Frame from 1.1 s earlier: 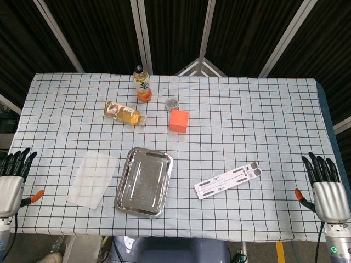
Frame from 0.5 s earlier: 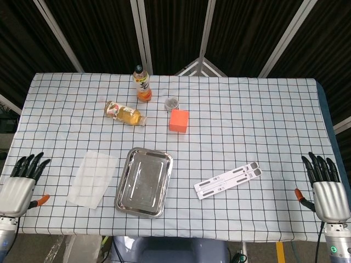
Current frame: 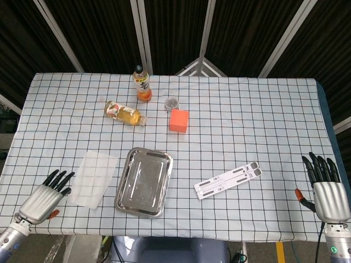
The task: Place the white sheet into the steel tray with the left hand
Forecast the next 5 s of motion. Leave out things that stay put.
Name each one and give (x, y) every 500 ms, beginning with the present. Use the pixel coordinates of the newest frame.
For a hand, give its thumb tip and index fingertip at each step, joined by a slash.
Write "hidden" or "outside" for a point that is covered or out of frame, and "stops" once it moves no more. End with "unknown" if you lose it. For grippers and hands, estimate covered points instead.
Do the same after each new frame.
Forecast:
white translucent sheet: (93, 179) (93, 179) (93, 179) (94, 178) (97, 174) (103, 168) (130, 157) (143, 166) (146, 176) (145, 183) (145, 182)
left robot hand: (59, 211)/(71, 190) (56, 208)/(71, 188) (66, 203)/(79, 186) (74, 198)/(84, 186) (77, 192)/(85, 183) (81, 174)/(87, 163) (110, 151)/(114, 142) (127, 176)/(133, 166) (129, 194)/(136, 184) (128, 204)/(136, 194) (124, 202)/(133, 190)

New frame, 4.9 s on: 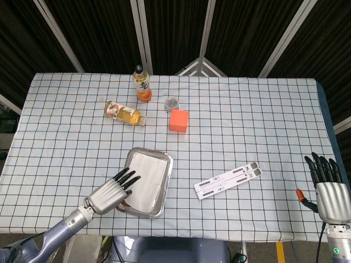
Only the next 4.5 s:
left robot hand: (124, 202)/(132, 192) (120, 203)/(140, 183) (116, 202)/(138, 180) (123, 209)/(142, 192) (127, 209)/(143, 197) (129, 210)/(144, 197) (130, 211)/(144, 197) (130, 211)/(145, 196) (121, 206)/(139, 186) (97, 193)/(114, 160)

